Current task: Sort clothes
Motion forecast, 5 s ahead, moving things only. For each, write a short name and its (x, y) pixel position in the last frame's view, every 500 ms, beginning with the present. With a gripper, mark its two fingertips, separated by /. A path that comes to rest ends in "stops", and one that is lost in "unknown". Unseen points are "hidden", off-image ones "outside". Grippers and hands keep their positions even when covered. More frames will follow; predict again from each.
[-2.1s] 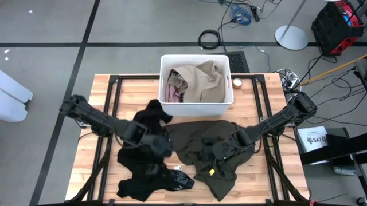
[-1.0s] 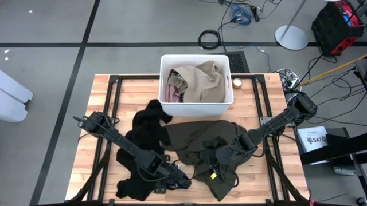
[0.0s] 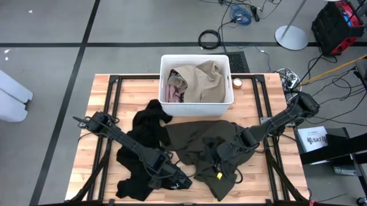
black printed garment: (147, 154) (139, 149) (135, 147) stops
dark olive shirt: (210, 152) (210, 152) (210, 152) (210, 152) (214, 149) (214, 145) (212, 142) (213, 138) (214, 136) (212, 137) (210, 137)
robot's left gripper: (166, 170)/(162, 178) (136, 151)/(133, 159) (136, 144)/(137, 153) (159, 153)/(162, 164) (173, 149)/(175, 160) (176, 162)/(177, 172) (182, 154)/(183, 164) (185, 150)/(185, 160) (193, 151)/(193, 157) (191, 139)/(191, 140) (166, 121)/(166, 121)
robot's right gripper: (201, 170)/(197, 161) (209, 164)/(205, 154) (203, 170)/(202, 161) (208, 173)/(208, 165) (226, 168)/(227, 164) (226, 163)/(226, 162) (222, 148)/(222, 147) (236, 109)/(237, 109) (237, 109)/(237, 109) (241, 103)/(241, 103) (253, 78)/(253, 77)

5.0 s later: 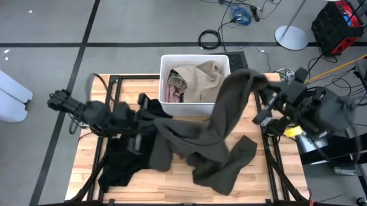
dark olive shirt: (210, 137) (196, 148) (188, 151) (188, 151) (188, 151) (189, 151) (191, 148) (191, 148) (194, 151) stops
robot's left gripper: (166, 121)/(166, 121) (168, 113)/(168, 113) (167, 103)/(167, 103) (166, 102)/(167, 102) (166, 104)/(167, 104) (167, 107)/(167, 107) (167, 107)/(167, 107) (149, 117)/(149, 118) (143, 121)/(143, 122) stops
robot's right gripper: (253, 78)/(253, 77) (234, 119)/(234, 118) (226, 144)/(228, 134) (195, 174)/(196, 165) (184, 184)/(184, 175) (190, 171)/(190, 171) (223, 139)/(223, 139) (242, 137)/(242, 137) (249, 154)/(250, 152) (232, 175)/(231, 165) (204, 185)/(203, 177)

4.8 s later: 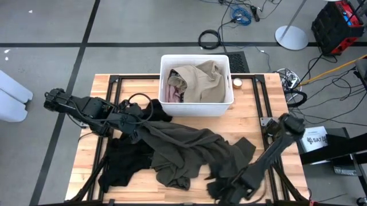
dark olive shirt: (194, 153) (195, 153) (196, 153) (196, 153) (196, 153) (197, 153) (199, 156) (201, 158) (204, 161) (207, 162) (207, 163)
robot's left gripper: (145, 122)/(145, 122) (145, 123)/(145, 123) (145, 123)/(145, 124) (145, 124)/(145, 125) (145, 125)/(145, 126) (145, 128)/(146, 128) (146, 130)/(146, 130) (144, 134)/(144, 135) (139, 139)/(139, 139) (155, 154)/(154, 161) (205, 170)/(202, 177)
robot's right gripper: (207, 188)/(205, 179) (212, 173)/(212, 165) (219, 168)/(220, 160) (215, 171)/(216, 163) (220, 172)/(220, 165) (220, 164)/(220, 163) (228, 168)/(228, 168) (253, 152)/(253, 152) (255, 154)/(255, 154) stops

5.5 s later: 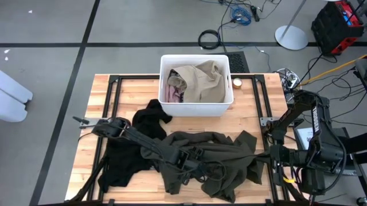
dark olive shirt: (207, 163) (207, 163) (205, 161) (199, 133) (196, 124) (196, 139) (202, 168) (203, 170) stops
robot's left gripper: (200, 164)/(197, 171) (200, 160)/(200, 161) (194, 152)/(194, 152) (154, 100)/(155, 100) (121, 47)/(122, 47) (154, 145)/(154, 145) (171, 182)/(171, 182) (175, 139)/(175, 140) (174, 156)/(174, 157) (168, 171)/(168, 172) (164, 169)/(164, 171)
robot's right gripper: (254, 157)/(254, 157) (254, 157)/(254, 157) (252, 153)/(252, 153) (255, 111)/(255, 111) (278, 53)/(278, 53) (252, 145)/(252, 145) (245, 191)/(245, 191) (232, 144)/(232, 144) (229, 157)/(229, 157) (231, 177)/(232, 177) (232, 184)/(231, 176)

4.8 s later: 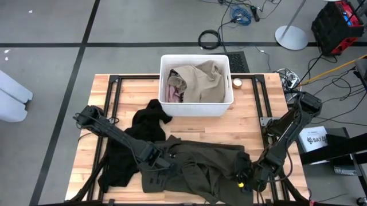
dark olive shirt: (200, 171) (200, 171) (200, 170) (202, 166) (200, 165) (195, 165) stops
robot's left gripper: (166, 170)/(165, 171) (166, 169)/(166, 172) (172, 165)/(170, 174) (168, 170)/(166, 179) (161, 169)/(159, 180) (156, 172)/(154, 183) (158, 168)/(157, 179) (171, 163)/(172, 174) (172, 164)/(175, 174) (166, 164)/(167, 173) (167, 158)/(169, 166)
robot's right gripper: (231, 180)/(231, 175) (233, 186)/(230, 174) (233, 178)/(230, 167) (238, 170)/(238, 169) (227, 174)/(227, 173) (186, 168)/(186, 168) (178, 164)/(178, 163) stops

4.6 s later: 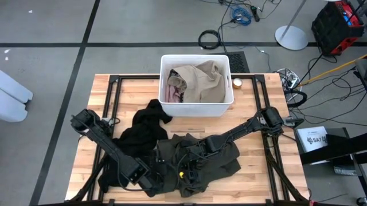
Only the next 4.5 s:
robot's left gripper: (168, 164)/(169, 173) (166, 159)/(168, 167) (157, 156)/(161, 161) (154, 159)/(157, 163) (157, 157)/(160, 162) (157, 153)/(164, 159) (160, 159)/(167, 166) (172, 161)/(178, 168) stops

